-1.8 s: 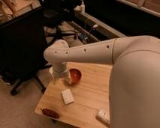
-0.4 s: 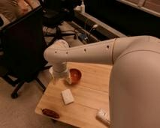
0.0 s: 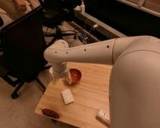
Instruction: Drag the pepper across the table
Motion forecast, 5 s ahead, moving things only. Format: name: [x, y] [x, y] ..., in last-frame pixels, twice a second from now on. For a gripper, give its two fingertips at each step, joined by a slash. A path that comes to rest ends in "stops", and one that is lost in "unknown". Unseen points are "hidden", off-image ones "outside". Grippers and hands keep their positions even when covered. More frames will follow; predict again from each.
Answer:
dark red pepper: [50, 113] [50, 113] [50, 113] [50, 113] [50, 113] [50, 113] [50, 113] [51, 113] [51, 113] [54, 111] [57, 109]
robot's right gripper: [56, 84]/[72, 82] [56, 84]/[72, 82] [56, 84]/[72, 82] [50, 92]/[64, 83] [45, 110]/[56, 96] [42, 114]/[51, 99] [43, 117]/[51, 101] [43, 118]/[50, 102] [44, 116]/[50, 104] [46, 114]/[52, 104] [49, 112]/[55, 102]

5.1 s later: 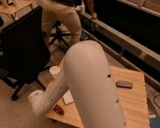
dark red pepper: [58, 109] [64, 105] [71, 102] [77, 101] [78, 100] [80, 99] [82, 97] [84, 96] [87, 95] [91, 95] [94, 96]
white rectangular sponge: [68, 97] [72, 94] [77, 92] [79, 89] [79, 89] [80, 87] hidden hidden hidden hidden hidden
robot's right gripper: [50, 111]/[56, 101] [58, 106]/[65, 97] [65, 103]/[72, 96] [71, 102]/[78, 95] [72, 100]/[79, 93] [73, 99]/[80, 92] [75, 97]/[83, 91] [78, 95]/[85, 90] [80, 95]/[88, 89] [85, 94]/[93, 89] [87, 94]/[95, 89]

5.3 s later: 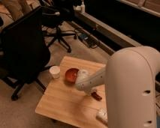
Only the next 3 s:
dark red pepper: [96, 96] [99, 96] [102, 95] [105, 95] [108, 95] [108, 95] [107, 95]
robot's right gripper: [89, 94]/[97, 89] [93, 93]/[102, 89] [96, 93]/[104, 89] [100, 92]/[109, 89] [103, 92]/[112, 89] [104, 92]/[115, 90] [102, 91]/[116, 89]

